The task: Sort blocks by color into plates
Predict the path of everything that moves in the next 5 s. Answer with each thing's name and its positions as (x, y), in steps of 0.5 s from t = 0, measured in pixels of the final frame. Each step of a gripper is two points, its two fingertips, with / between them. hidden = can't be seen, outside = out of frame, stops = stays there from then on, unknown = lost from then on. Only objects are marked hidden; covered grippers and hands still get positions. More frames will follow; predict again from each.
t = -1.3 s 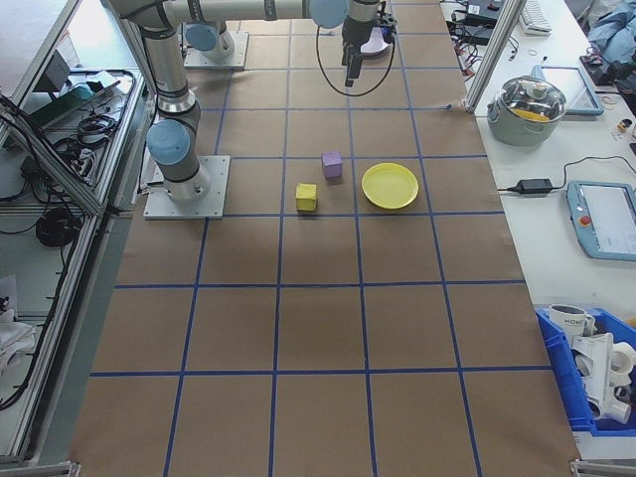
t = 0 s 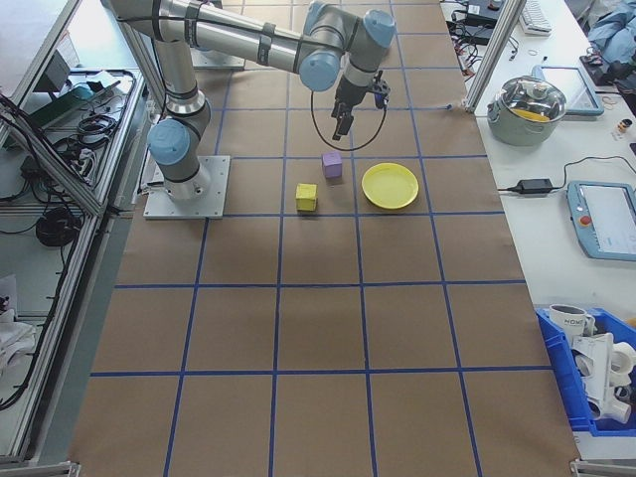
yellow block: (306, 197) (306, 197) (306, 197) (310, 195) (325, 188) (367, 176) (376, 177) (379, 178) stops
left gripper: (335, 141)/(339, 134) (325, 166)/(329, 158) (316, 191)/(320, 182) (313, 205)/(317, 195) (328, 196)/(332, 186) (371, 183)/(375, 174) (371, 175)/(375, 167) (364, 168)/(369, 160) (357, 162)/(362, 154) (346, 161)/(350, 153) (336, 160)/(339, 152)

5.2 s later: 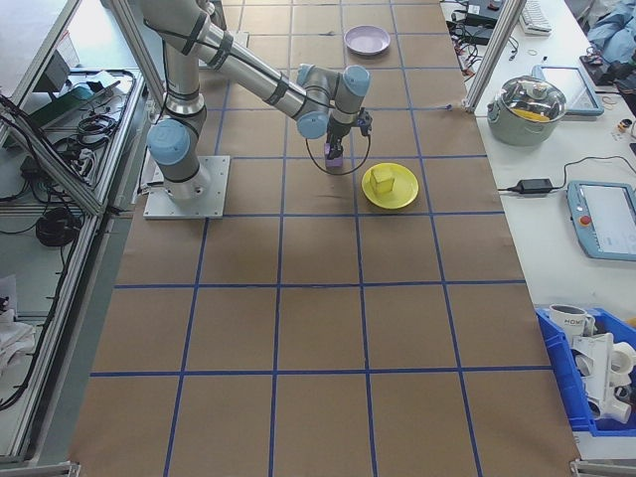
purple block: (334, 156) (328, 127) (322, 98) (319, 79) (323, 83) stops
left gripper: (331, 160)/(334, 151) (326, 129)/(328, 121) (321, 99)/(322, 91) (319, 78)/(320, 71) (326, 81)/(327, 74) (327, 82)/(328, 76) (324, 83)/(324, 77) stops
right gripper: outside outside outside outside outside outside (311, 51)/(313, 46) (314, 65)/(316, 60) (318, 82)/(320, 75) (320, 86)/(322, 79) (322, 85)/(323, 79)

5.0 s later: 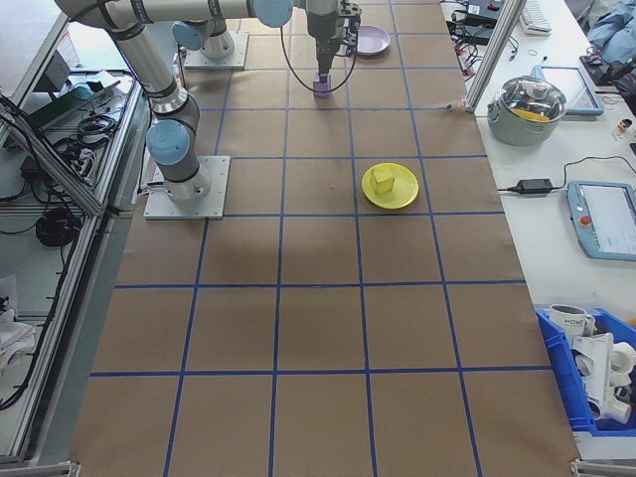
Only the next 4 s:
purple block: (322, 84) (322, 84) (321, 83) (326, 75) (342, 52) (359, 28) (376, 30) (377, 38) (371, 42)
right gripper: (322, 85)/(323, 79) (322, 84)/(323, 78) (321, 83)/(322, 77) (326, 75)/(327, 69) (343, 51)/(344, 45) (360, 27)/(361, 22) (371, 20)/(371, 15) outside outside

